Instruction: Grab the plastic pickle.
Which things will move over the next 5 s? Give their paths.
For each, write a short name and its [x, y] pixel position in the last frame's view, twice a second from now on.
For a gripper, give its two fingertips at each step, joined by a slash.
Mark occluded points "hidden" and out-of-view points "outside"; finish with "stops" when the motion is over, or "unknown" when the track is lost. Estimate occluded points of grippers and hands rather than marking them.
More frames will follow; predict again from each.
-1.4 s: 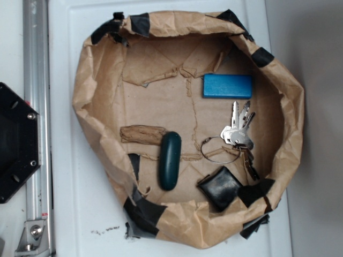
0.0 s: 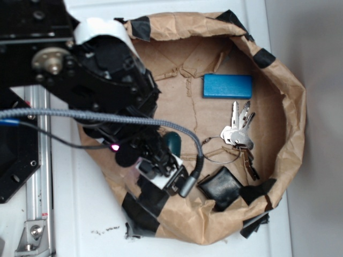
dark green plastic pickle: [169, 161] [169, 161] [169, 161] [169, 161] [169, 161] [180, 165] [185, 164] [190, 164] [197, 167] [184, 163] [153, 154]
black leather pouch: [220, 188] [220, 188] [220, 188] [220, 188] [220, 188] [226, 187] [233, 186] [239, 185] [249, 182] [239, 174] [223, 163]
robot's right gripper: [130, 134]/[175, 162] [130, 134]/[175, 162] [145, 117]/[197, 142] [159, 104]/[210, 119] [159, 140]/[202, 160] [186, 156]/[209, 168] [185, 148]/[212, 161] [173, 135]/[213, 156] [183, 135]/[214, 151] [170, 133]/[194, 144] [148, 131]/[171, 144]

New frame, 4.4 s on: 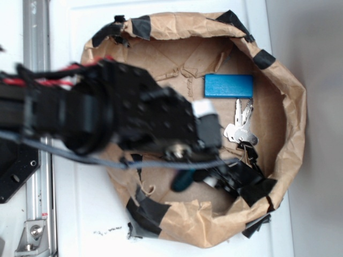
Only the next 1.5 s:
dark green plastic pickle: [195, 166] [153, 154] hidden hidden
black leather pouch: [244, 178] [223, 163] hidden hidden
robot's right gripper: [179, 136]/[203, 147] [148, 131]/[171, 144] [164, 125]/[186, 144] [207, 95]/[222, 128]

